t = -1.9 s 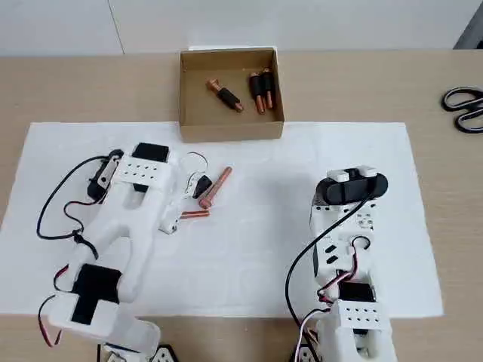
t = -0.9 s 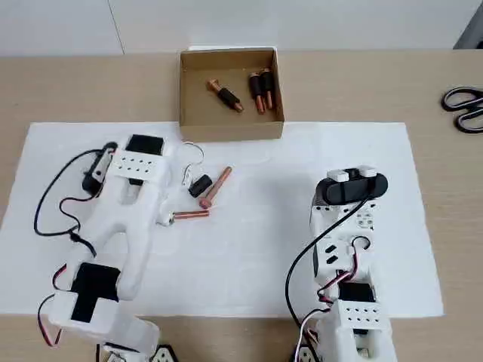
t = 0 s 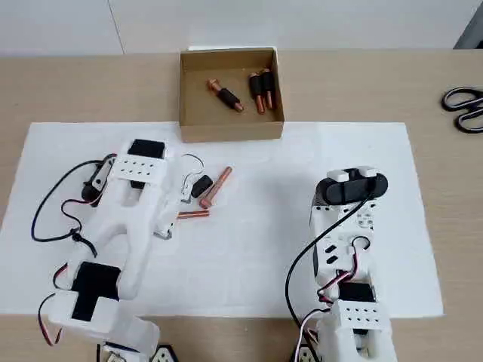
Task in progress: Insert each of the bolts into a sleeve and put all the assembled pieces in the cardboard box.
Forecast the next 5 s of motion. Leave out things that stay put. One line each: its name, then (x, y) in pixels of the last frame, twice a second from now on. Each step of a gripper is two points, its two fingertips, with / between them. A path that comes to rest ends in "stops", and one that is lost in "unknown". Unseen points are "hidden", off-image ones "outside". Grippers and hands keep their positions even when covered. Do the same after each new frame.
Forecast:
left gripper: (174, 204)/(165, 230) (178, 207)/(170, 232) (180, 207)/(172, 230) (180, 202)/(170, 224) (186, 195)/(174, 217) (183, 195)/(174, 217) (175, 199)/(168, 219) (169, 201)/(165, 220) (165, 209)/(162, 224) (165, 208)/(163, 222) (167, 201)/(164, 216)

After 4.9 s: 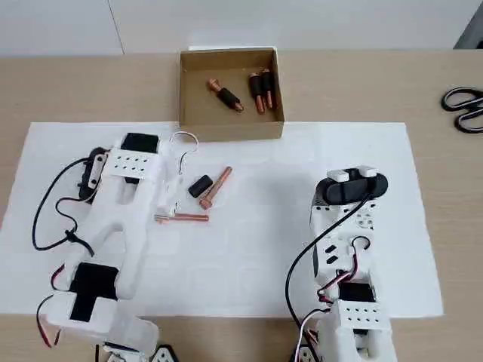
copper bolt: (182, 217) (182, 218) (182, 218) (182, 218) (182, 218) (182, 218) (182, 219) (182, 223) (186, 208) (195, 163) (204, 118)
left gripper: (167, 201)/(164, 216) (166, 201)/(163, 215) (167, 200)/(163, 215) (168, 201)/(163, 218) (172, 207)/(166, 225) (172, 210)/(168, 225) (172, 212)/(169, 225) (171, 217)/(169, 227) (175, 202)/(174, 209) (185, 157)/(188, 161) (195, 113)/(203, 113)
right gripper: (327, 189)/(340, 186) (327, 189)/(340, 186) (327, 189)/(340, 186) (327, 189)/(340, 186) (327, 189)/(340, 186) (327, 189)/(340, 186) (327, 189)/(340, 186) (327, 189)/(340, 186) (315, 187)/(329, 184) (286, 184)/(300, 178) (256, 180)/(271, 172)

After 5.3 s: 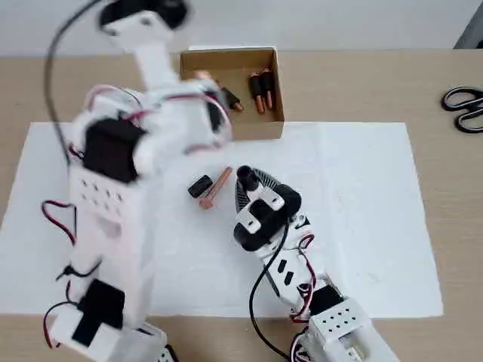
copper bolt: (210, 90) (212, 106) (214, 121) (217, 136) (216, 139) (216, 141) (220, 146) (226, 157) (231, 167) (241, 171) (270, 147)
black sleeve: (248, 178) (248, 175) (248, 173) (248, 170) (246, 169) (240, 170) (234, 174) (235, 175) (235, 176) (241, 172) (270, 149)
left gripper: (201, 86)/(211, 84) (203, 100)/(215, 99) (204, 114)/(218, 113) (206, 128)/(222, 127) (207, 133)/(222, 132) (207, 136)/(223, 135) (210, 140)/(227, 139) (210, 144)/(233, 146) (198, 139)/(241, 152) (182, 137)/(235, 156) (148, 144)/(175, 153)
right gripper: (239, 178)/(254, 169) (239, 176)/(254, 167) (239, 173)/(255, 164) (239, 171)/(255, 162) (236, 170)/(252, 159) (231, 172)/(246, 159) (226, 177)/(239, 162) (226, 178)/(240, 163) (226, 179)/(241, 164) (232, 174)/(248, 161) (261, 148)/(278, 139)

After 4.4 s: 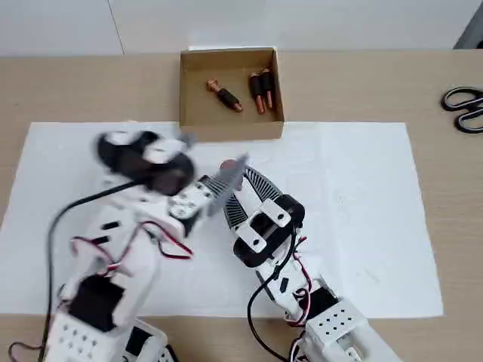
copper bolt: (235, 176) (265, 152) (294, 128) hidden hidden hidden hidden hidden (242, 92) stops
black sleeve: (235, 176) (265, 153) (294, 130) hidden hidden hidden hidden hidden (241, 91) stops
assembled bolt with black sleeve: (226, 96) (226, 96) (226, 96) (226, 96) (226, 96) (221, 99) (214, 106) (208, 111) (205, 114) stops
left gripper: (189, 136)/(247, 156) (155, 143)/(187, 153) (122, 150)/(128, 151) stops
right gripper: (226, 179)/(242, 165) (255, 153)/(272, 144) (285, 127)/(301, 122) (264, 112)/(280, 107) (244, 98)/(258, 92) (230, 95)/(249, 86) (221, 100)/(248, 86) (221, 89)/(252, 72) (235, 55)/(262, 38) (245, 30)/(266, 16) (253, 11)/(266, 2)

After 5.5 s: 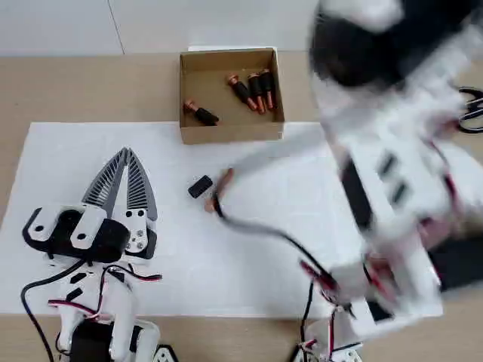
left gripper: (125, 148)/(130, 149) (131, 150)/(136, 151) (131, 150)/(136, 151) (131, 150)/(136, 151) (133, 152)/(139, 153) (136, 154)/(141, 154) stops
right gripper: (321, 15)/(338, 6) (329, 44)/(338, 38) (297, 75)/(315, 68) (266, 106)/(293, 98) (235, 134)/(261, 139) (204, 162)/(228, 180) (179, 170)/(207, 189) (185, 169)/(210, 190) (194, 166)/(212, 191) (198, 169)/(211, 192) (192, 176)/(207, 193)

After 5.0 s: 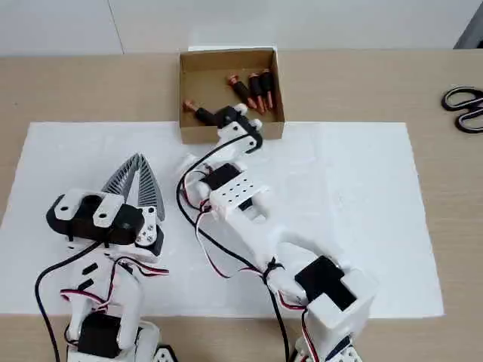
black sleeve: hidden hidden hidden hidden hidden (251, 119) (266, 140) (281, 161) (288, 170) stops
left gripper: (137, 154)/(142, 155) (137, 154)/(142, 155) (137, 154)/(142, 155) (137, 154)/(142, 155) (137, 154)/(142, 155) (137, 154)/(142, 155) (142, 166)/(148, 167) (148, 179)/(154, 180) (163, 182)/(170, 183) (183, 178)/(192, 179) (187, 172)/(199, 175)
right gripper: (192, 176)/(207, 193) (195, 179)/(205, 193) (195, 179)/(205, 192) (193, 170)/(203, 183) (223, 141)/(234, 150) (244, 124)/(260, 121) (258, 144)/(275, 139) (271, 163)/(289, 157) (278, 171)/(296, 165) stops

